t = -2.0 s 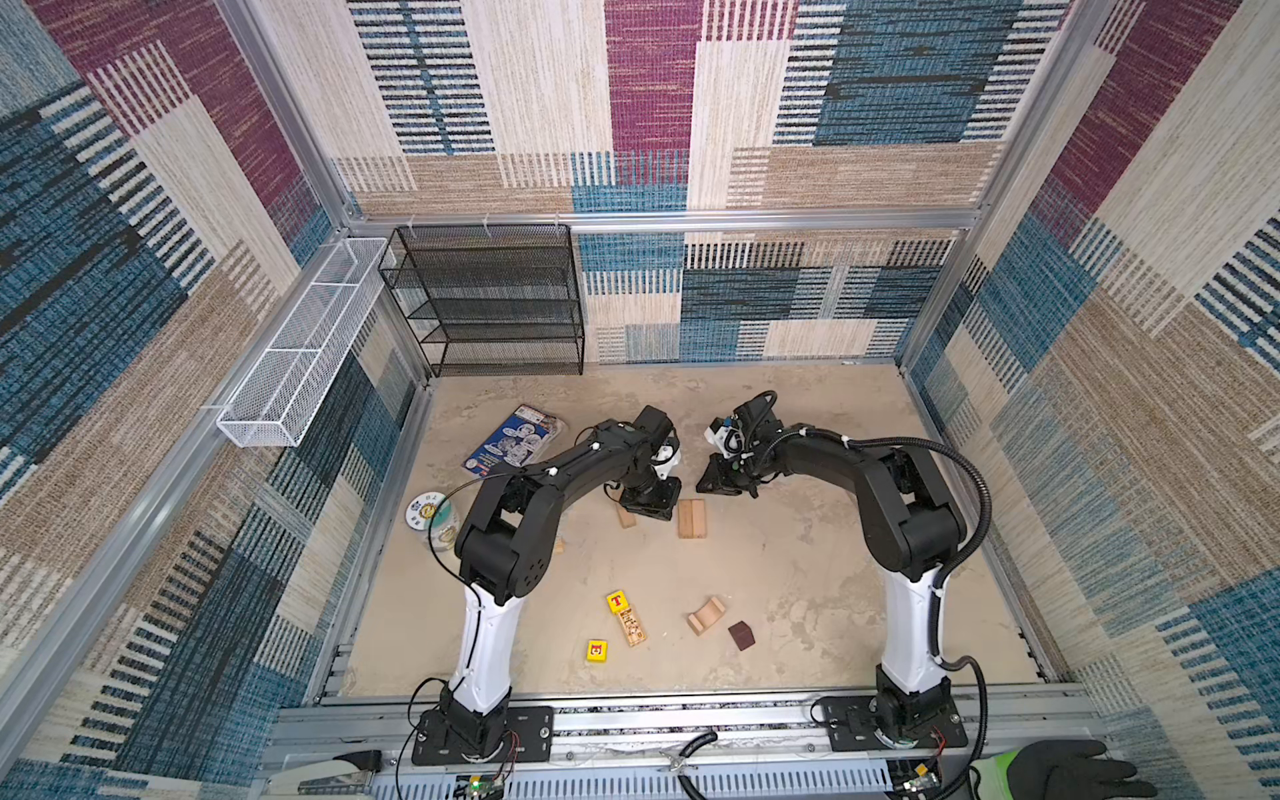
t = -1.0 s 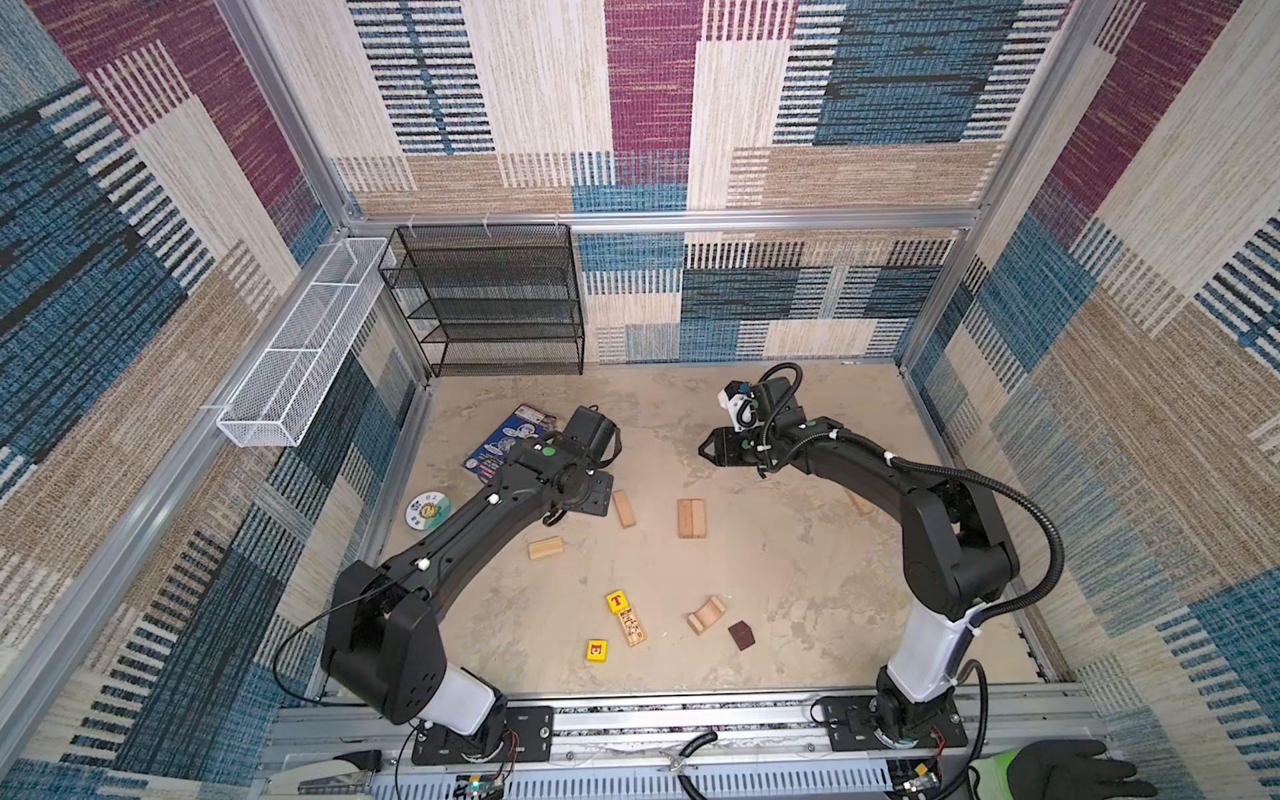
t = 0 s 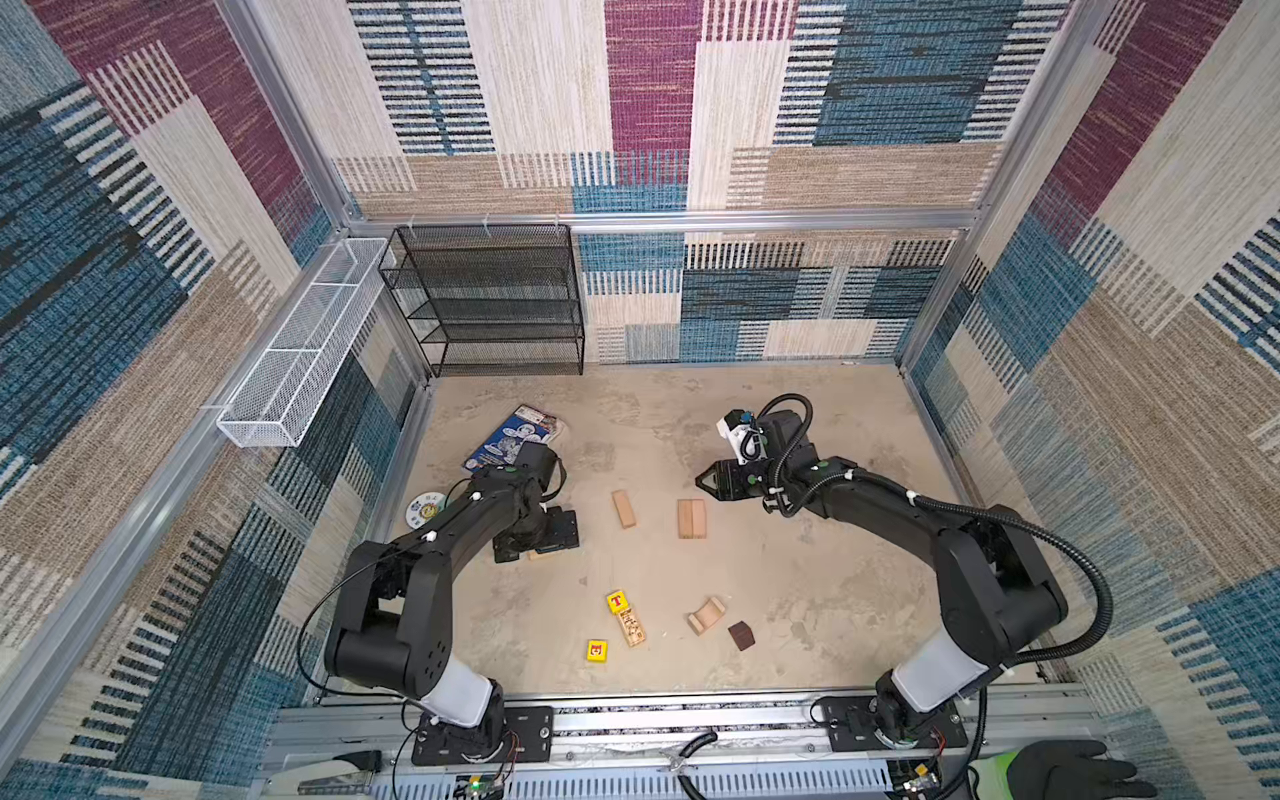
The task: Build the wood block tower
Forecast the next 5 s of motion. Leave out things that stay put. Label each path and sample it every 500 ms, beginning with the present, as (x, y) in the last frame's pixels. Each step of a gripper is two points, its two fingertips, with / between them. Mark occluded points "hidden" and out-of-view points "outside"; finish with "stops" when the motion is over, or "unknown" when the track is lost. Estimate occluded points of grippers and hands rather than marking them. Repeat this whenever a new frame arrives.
robot's left gripper: (519, 556)/(569, 545) (521, 561)/(564, 550) (526, 560)/(561, 552) (527, 559)/(558, 551) (541, 532)/(572, 526) (634, 506)/(666, 505) (671, 517)/(702, 518) stops
robot's right gripper: (696, 482)/(713, 480) (693, 483)/(709, 482) (690, 486)/(706, 484) (689, 488)/(706, 487) (690, 487)/(707, 486) (698, 482)/(716, 481) (735, 476)/(754, 478) stops

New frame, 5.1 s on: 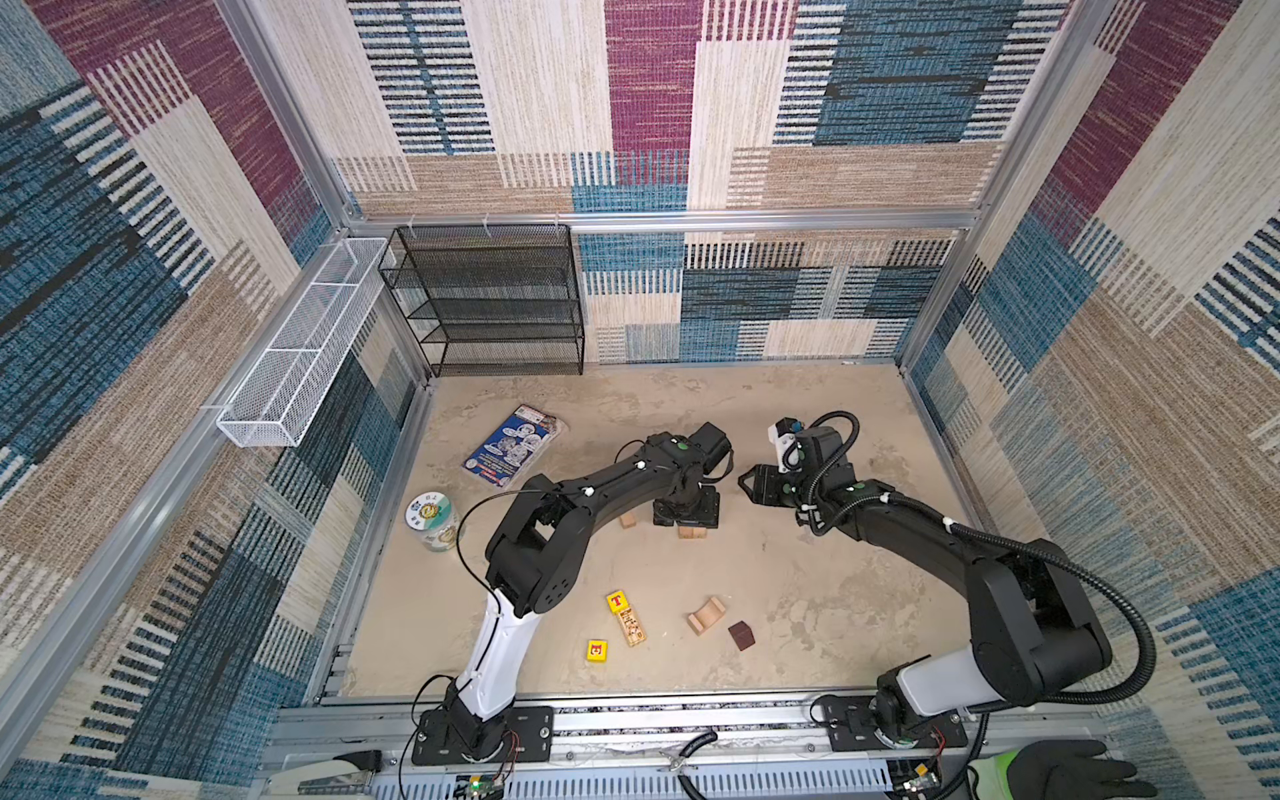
robot's left gripper: (675, 522)/(710, 524) (649, 462)/(687, 470) (601, 436)/(635, 457) (587, 422)/(625, 444) stops
robot's right gripper: (740, 480)/(760, 482) (729, 453)/(752, 452) (692, 461)/(712, 455) (679, 507)/(708, 511) stops

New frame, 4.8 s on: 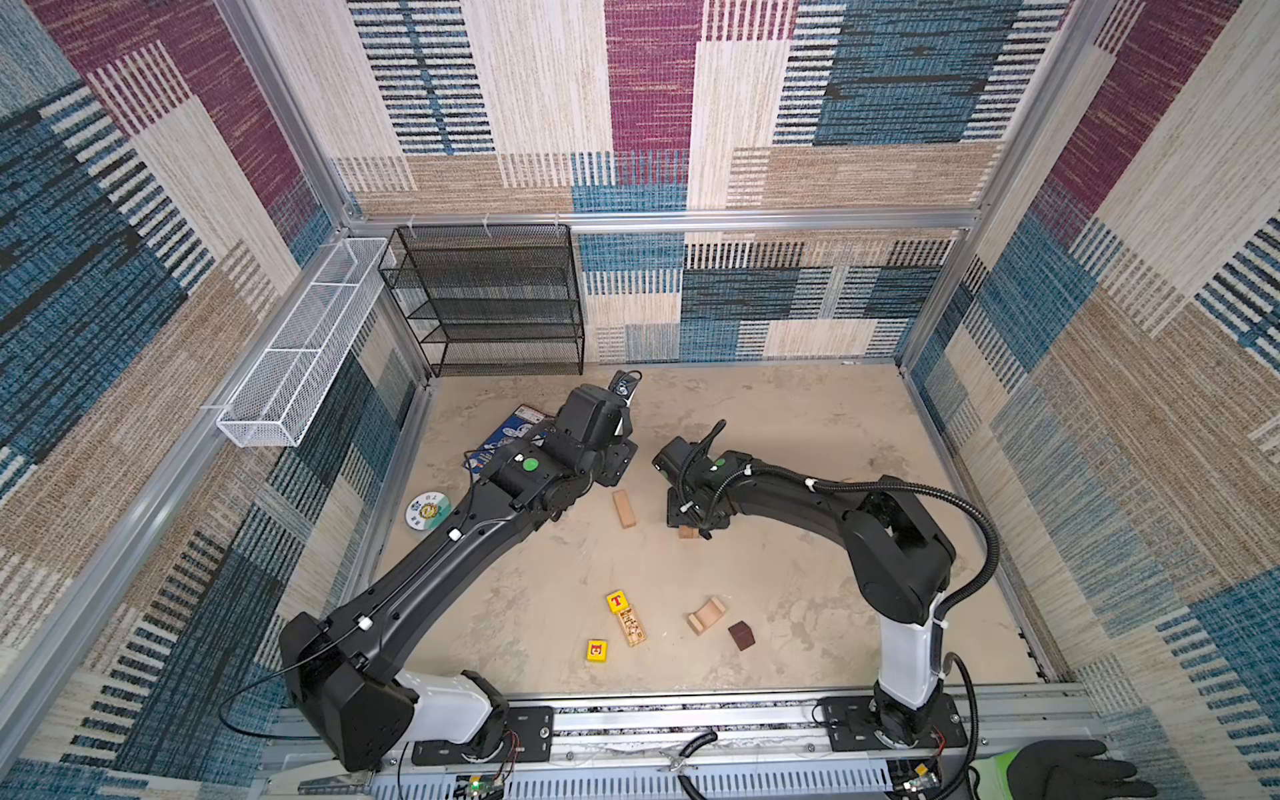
robot's right gripper: (676, 515)/(706, 516) (675, 516)/(705, 516) (677, 515)/(707, 516) (679, 514)/(709, 515) (678, 515)/(708, 516) (678, 515)/(708, 516) (677, 515)/(708, 516) (676, 517)/(710, 517) (673, 517)/(712, 517) (669, 510)/(718, 511) (670, 494)/(720, 491)

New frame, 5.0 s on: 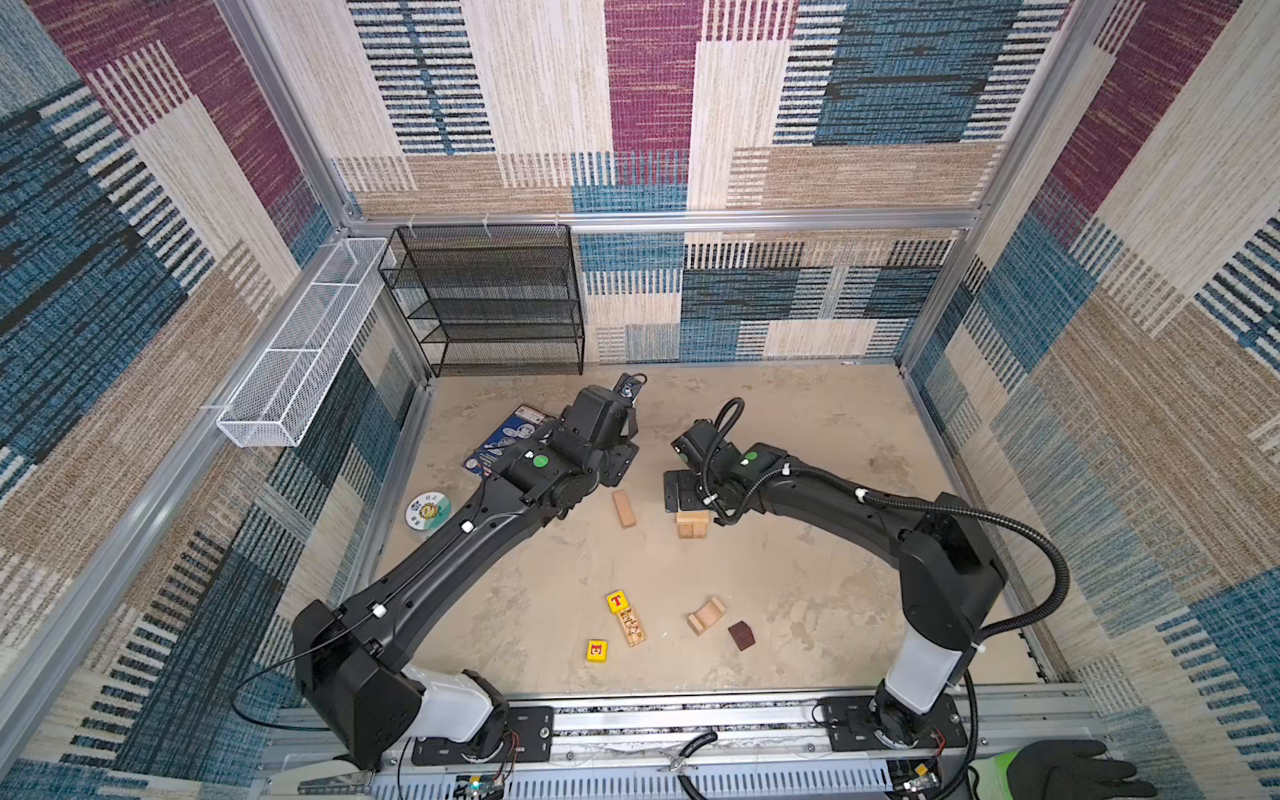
robot's left gripper: (579, 422)/(618, 445) (601, 430)/(638, 451) (624, 436)/(659, 452) (634, 445)/(668, 459) (628, 449)/(663, 459) (589, 430)/(626, 436) (578, 427)/(616, 433) stops
robot's right gripper: (670, 494)/(720, 491) (690, 485)/(735, 472) (754, 473)/(797, 471) (798, 459)/(839, 469) (742, 470)/(772, 468) (660, 580)/(684, 558) (630, 631)/(649, 603) (621, 631)/(640, 608) (633, 625)/(645, 612) (639, 621)/(650, 610) (653, 585)/(666, 574)

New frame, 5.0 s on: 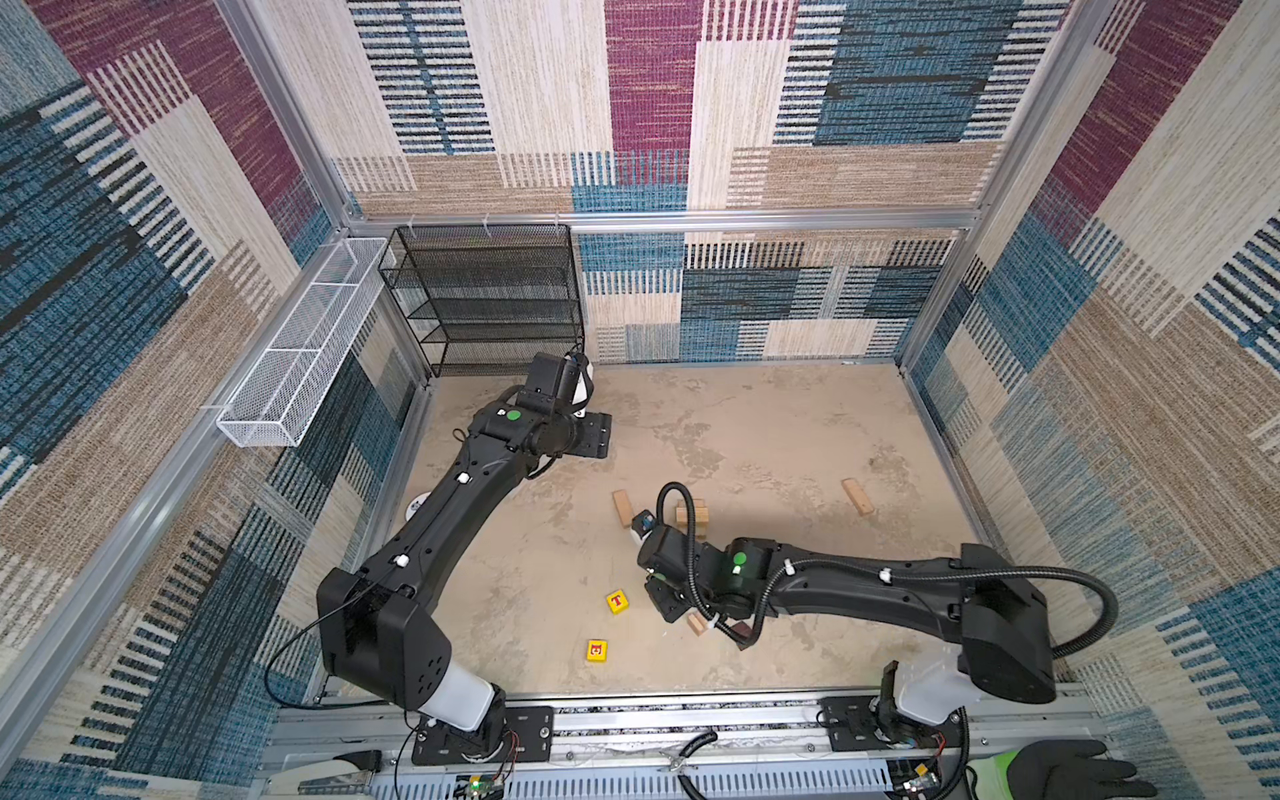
robot's left gripper: (569, 429)/(608, 434) (590, 433)/(626, 437) (594, 432)/(629, 436) (613, 488)/(643, 492) stops
robot's right gripper: (653, 585)/(666, 574) (698, 524)/(714, 522) (692, 513)/(707, 512) (687, 503)/(701, 503) (689, 509)/(703, 509) (688, 508)/(703, 508) (688, 509)/(703, 509) (687, 508)/(702, 509) (686, 508)/(701, 508) (677, 507)/(710, 508) (686, 508)/(713, 509)

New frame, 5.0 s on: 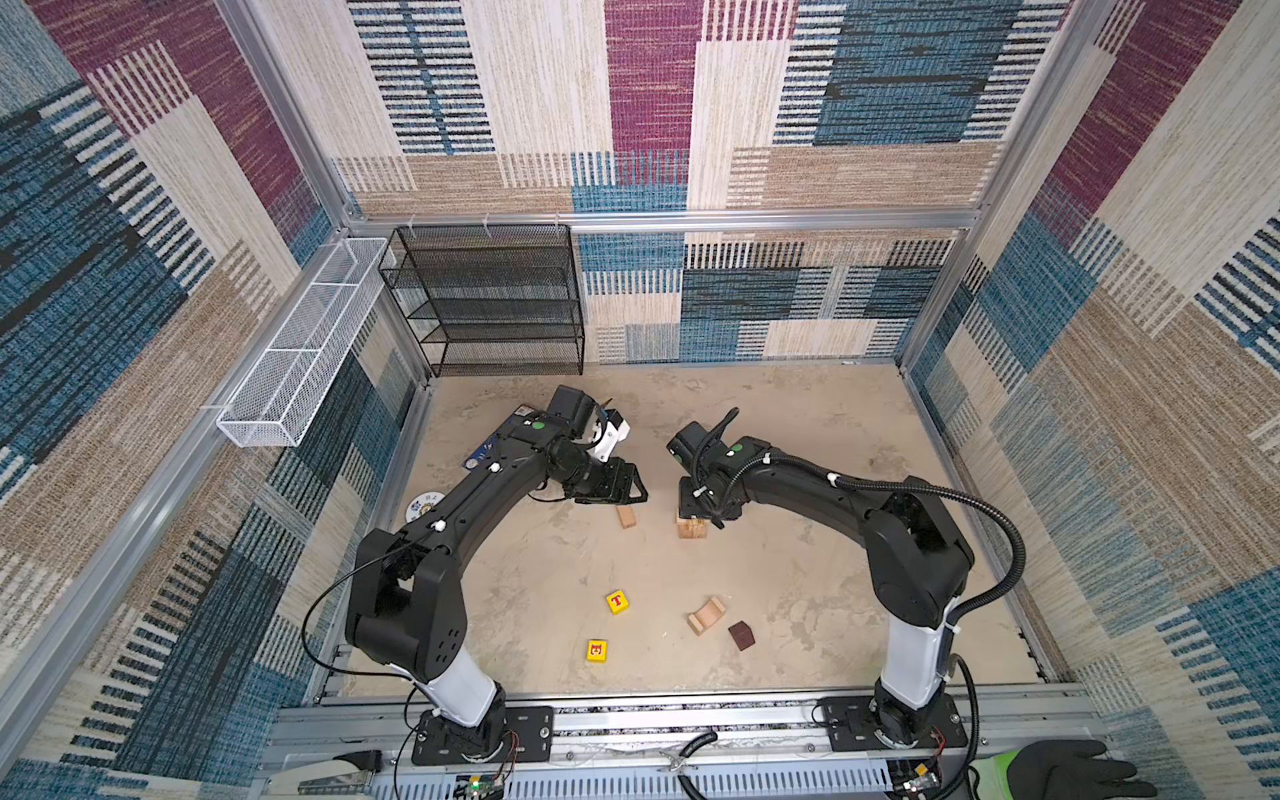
robot's left gripper: (617, 497)/(645, 498) (616, 497)/(644, 497) (616, 497)/(644, 497) (616, 497)/(644, 497) (616, 497)/(644, 497) (616, 497)/(644, 497) (616, 497)/(644, 497) (616, 497)/(644, 497) (615, 496)/(644, 497) (601, 485)/(631, 488) (581, 475)/(615, 481)
robot's right gripper: (686, 508)/(713, 509) (690, 512)/(713, 511) (681, 508)/(702, 507) (681, 510)/(700, 509) (686, 509)/(702, 509) (687, 509)/(701, 509) (687, 509)/(702, 509) (684, 509)/(706, 509) (670, 506)/(719, 507) (675, 492)/(725, 492) (718, 456)/(768, 465)

